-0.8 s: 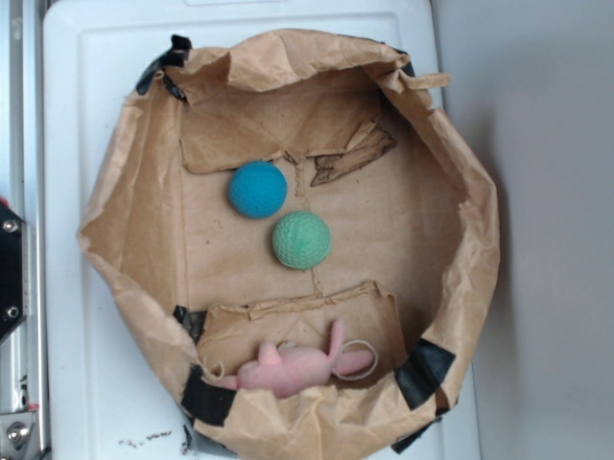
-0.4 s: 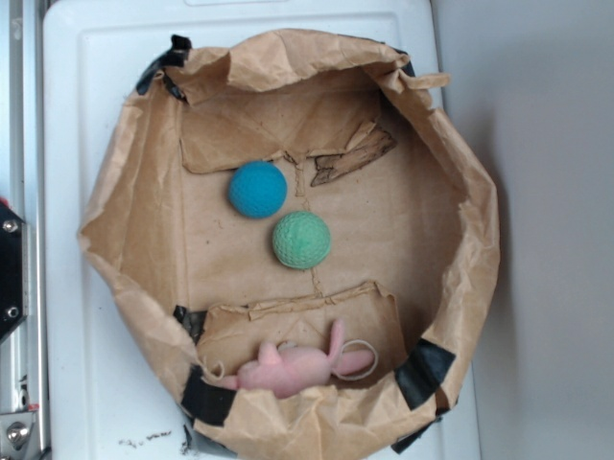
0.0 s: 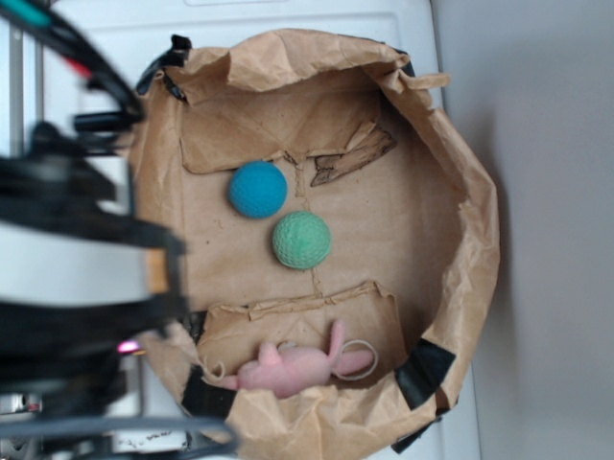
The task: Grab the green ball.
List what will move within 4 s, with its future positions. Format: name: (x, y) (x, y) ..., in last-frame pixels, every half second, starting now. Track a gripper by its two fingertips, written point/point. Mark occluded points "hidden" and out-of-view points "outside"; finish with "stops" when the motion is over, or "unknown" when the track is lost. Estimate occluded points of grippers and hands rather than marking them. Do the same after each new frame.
green dimpled ball: (301, 240) hidden hidden hidden (301, 240) (301, 240) (301, 240) (308, 237) (315, 209)
blue dimpled ball: (257, 190) hidden hidden hidden (257, 190) (257, 190) hidden hidden (250, 233)
black robot gripper: (101, 369)/(101, 177) (238, 357)/(245, 177) (269, 339)/(286, 168) (269, 313)/(299, 150) (276, 266)/(315, 115) (281, 286)/(320, 156) (267, 286)/(307, 168) (279, 279)/(316, 186) (289, 233)/(328, 159)

